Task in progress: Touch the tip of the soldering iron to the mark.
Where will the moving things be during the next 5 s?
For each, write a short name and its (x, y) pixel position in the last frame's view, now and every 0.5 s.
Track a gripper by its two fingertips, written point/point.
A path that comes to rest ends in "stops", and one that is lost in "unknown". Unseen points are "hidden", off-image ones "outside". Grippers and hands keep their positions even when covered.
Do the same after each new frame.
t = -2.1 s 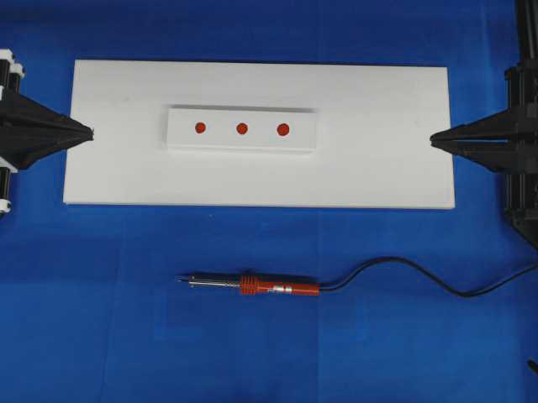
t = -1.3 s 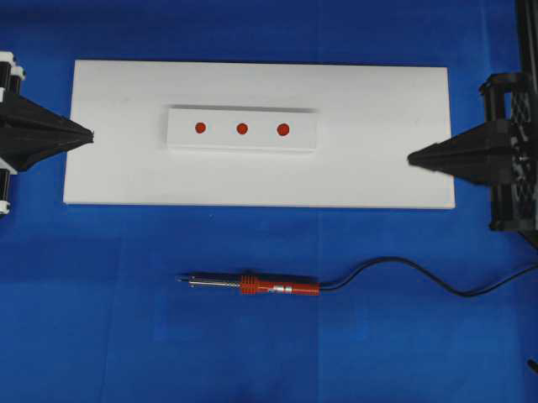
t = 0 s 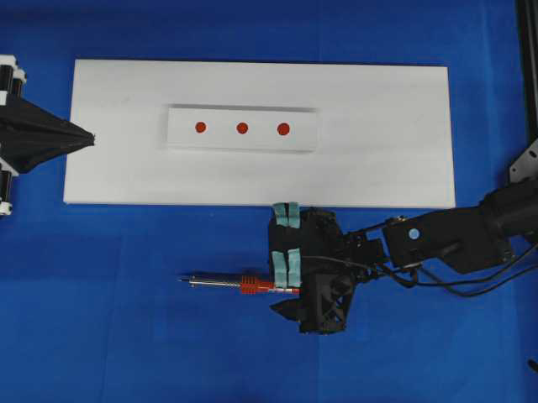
red-handled soldering iron: (250, 285) (250, 285) (249, 286) (253, 283) (267, 271) (272, 259) (268, 214) (274, 127) (283, 96) (310, 100) (314, 103)
robot's right gripper: (271, 313)/(274, 265) (267, 314)/(271, 268) (265, 296)/(265, 289) (266, 295)/(267, 288) (286, 280)/(286, 272) (293, 269)/(293, 260) (286, 222)/(287, 213) (292, 133)/(293, 125) (299, 98)/(300, 90) (330, 106)/(331, 98) (330, 107)/(330, 100)

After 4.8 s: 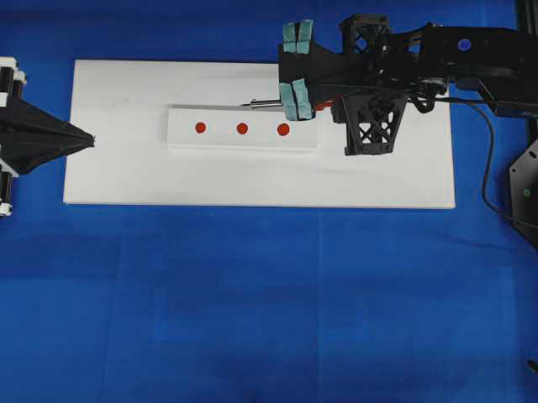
red-handled soldering iron: (315, 103) (313, 102) (293, 109) (277, 115) (270, 127) (269, 123) stops
robot's right gripper: (331, 107)/(332, 100) (330, 107)/(330, 99) (305, 112)/(306, 105) (289, 119)/(289, 112) (283, 130)/(283, 123) (282, 126)/(282, 119) stops

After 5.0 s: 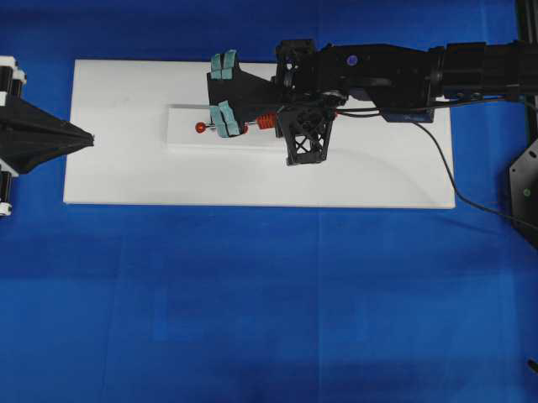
red-handled soldering iron: (267, 121) (269, 92) (276, 95) (301, 101) (316, 105) (313, 115) (311, 122) stops
robot's right gripper: (281, 124)/(282, 117) (284, 95)/(284, 87) (284, 95)/(285, 87) (321, 105)/(322, 97) (331, 107)/(332, 100) (327, 119)/(327, 112) (325, 125)/(325, 118) stops

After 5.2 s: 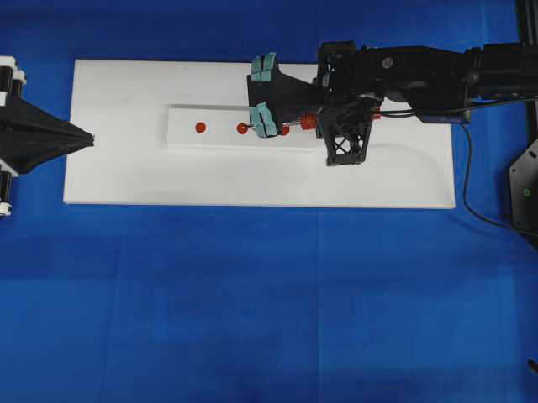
red-handled soldering iron: (311, 121) (311, 99) (312, 78) (352, 82) (372, 93) (365, 106) (357, 123) stops
robot's right gripper: (325, 125)/(326, 118) (323, 94)/(324, 86) (327, 74)/(328, 66) (370, 87)/(371, 79) (389, 92)/(390, 84) (377, 116)/(378, 109) (370, 129)/(371, 121) stops

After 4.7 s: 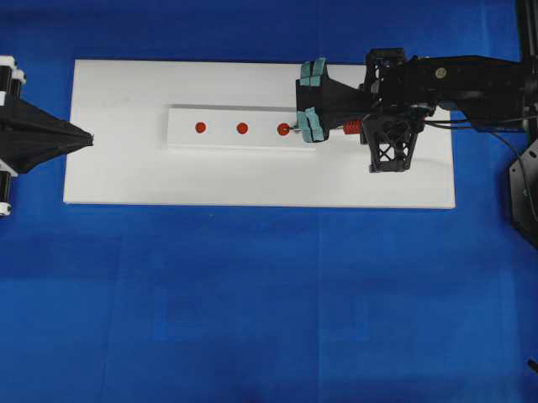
red-handled soldering iron: (354, 127) (354, 122) (355, 114) (366, 86) (363, 102) (370, 204) (381, 277) (340, 282) (296, 283) (262, 275) (255, 273)
robot's left gripper: (92, 135)/(91, 140) (92, 135)/(91, 140) (92, 135)/(91, 140) (92, 135)/(91, 140) (92, 134)/(91, 140) (89, 133)/(88, 139) (86, 133)/(85, 138) (84, 134)/(83, 139) (83, 138)/(82, 143) (82, 145)/(81, 151) (82, 147)/(80, 152)
robot's right gripper: (370, 131)/(370, 124) (369, 131)/(370, 124) (370, 118)/(371, 111) (383, 90)/(384, 82) (380, 106)/(381, 98) (383, 208)/(384, 199) (398, 284)/(400, 275) (373, 297)/(375, 289) (311, 290)/(312, 282) (276, 278)/(277, 270) (270, 281)/(271, 273)

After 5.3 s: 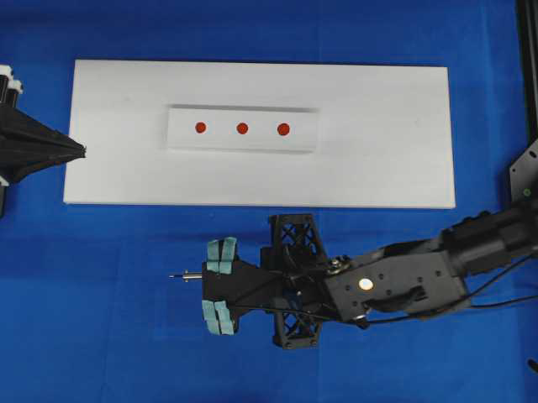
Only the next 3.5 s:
robot's right gripper: (264, 281)/(265, 274) (261, 285)/(261, 278) (257, 287)/(257, 280) (256, 288)/(257, 281) (255, 311)/(259, 258) (263, 303)/(268, 242) (268, 289)/(275, 224) (254, 178)/(268, 117)

